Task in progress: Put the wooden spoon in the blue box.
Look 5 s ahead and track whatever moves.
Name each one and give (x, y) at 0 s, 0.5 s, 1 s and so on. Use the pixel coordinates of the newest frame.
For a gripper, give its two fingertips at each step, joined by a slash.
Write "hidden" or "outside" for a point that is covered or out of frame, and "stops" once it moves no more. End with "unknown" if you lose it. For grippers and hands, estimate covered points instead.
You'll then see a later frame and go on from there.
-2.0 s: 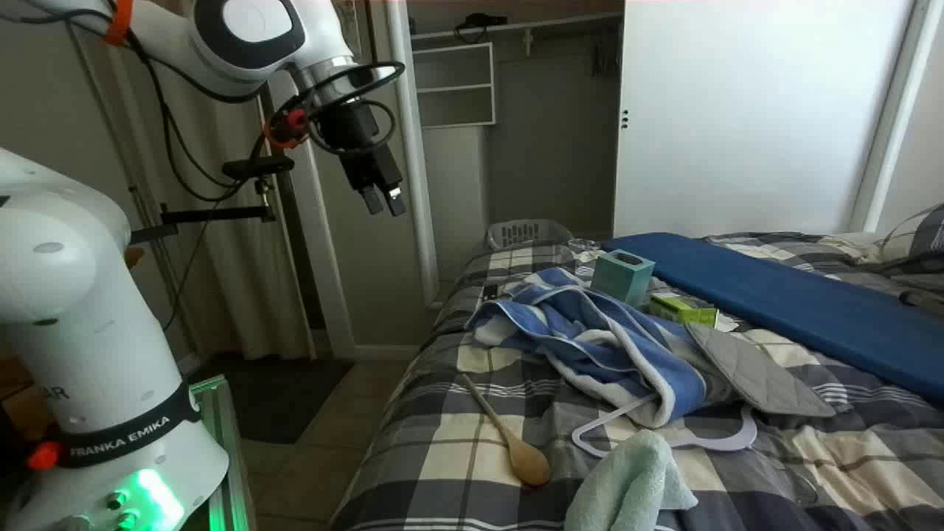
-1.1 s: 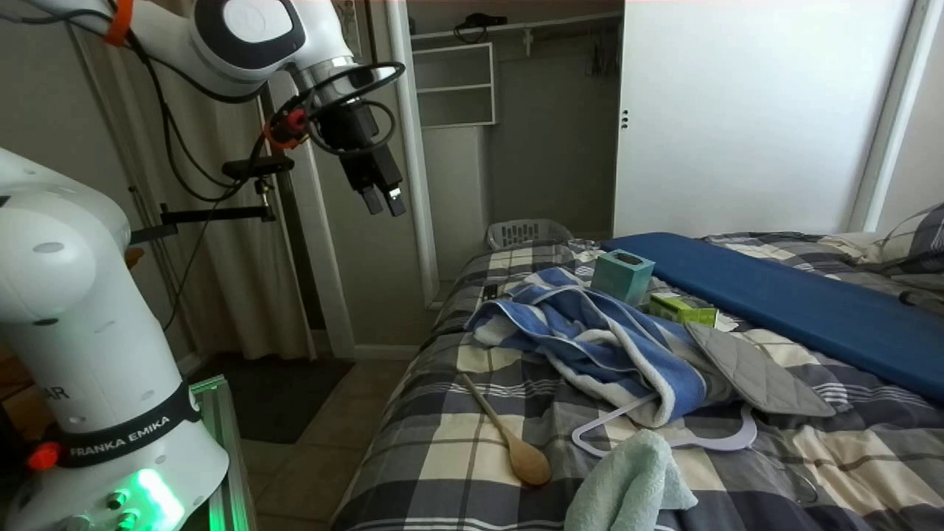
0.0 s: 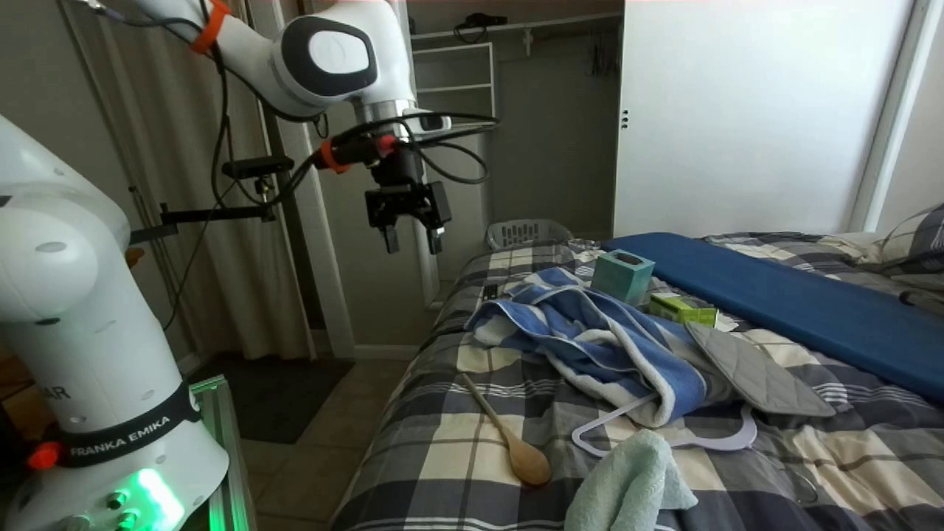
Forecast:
gripper: (436, 251)/(397, 252) (482, 285)/(434, 287) (496, 294)/(447, 297) (501, 304)/(451, 309) (502, 349)/(453, 352) (511, 379)/(462, 380) (512, 381)/(463, 383) (512, 399)/(465, 404) (520, 415)/(480, 421) (516, 427)/(491, 430) (523, 436)/(499, 441)

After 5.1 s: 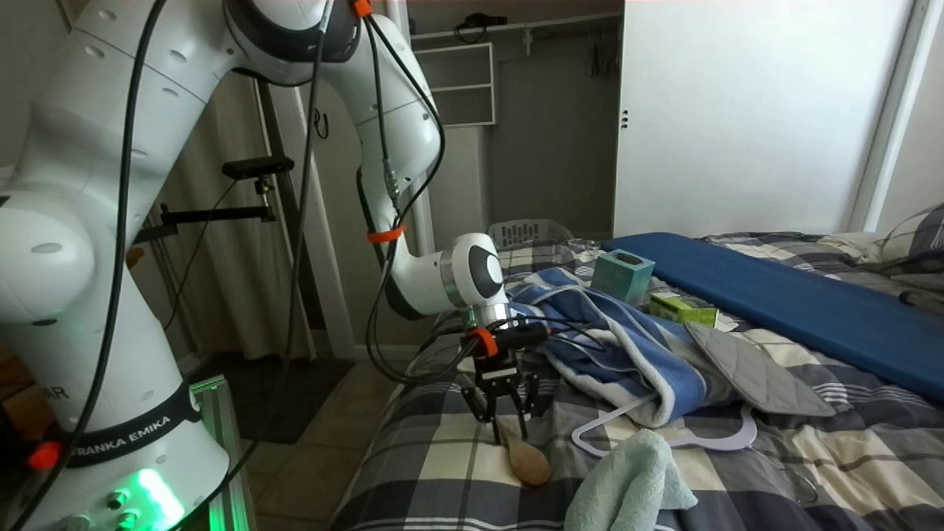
wooden spoon: (509, 435) (509, 436) (508, 434) (501, 401) (496, 316) (497, 280) (502, 254) (543, 186) (587, 169) stops
gripper: (525, 435)/(500, 441) (525, 436)/(502, 443) (517, 438)/(504, 442) (506, 405)/(498, 408) (502, 315)/(495, 319) (493, 302)/(487, 306) (505, 263)/(499, 267) (545, 187)/(539, 190) (595, 172)/(589, 174) (604, 172)/(597, 174) (603, 173)/(597, 175)

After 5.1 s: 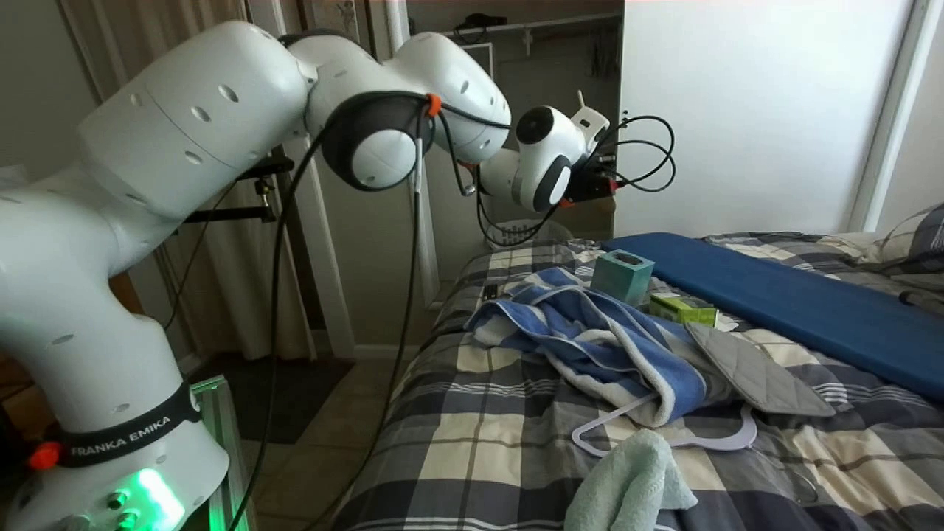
wooden spoon: (592, 164) (604, 182) (620, 197) (627, 213) (629, 230) (631, 247) (644, 257) (654, 266) stops
gripper: (601, 175)/(595, 176) (610, 189)/(604, 189) (624, 202)/(618, 201) (636, 213)/(630, 211) (636, 211)/(623, 207) (644, 215)/(616, 207) (694, 242)/(658, 237) (647, 231)/(615, 228) (596, 229)/(567, 221) (623, 248)/(590, 244) (625, 246)/(589, 247)

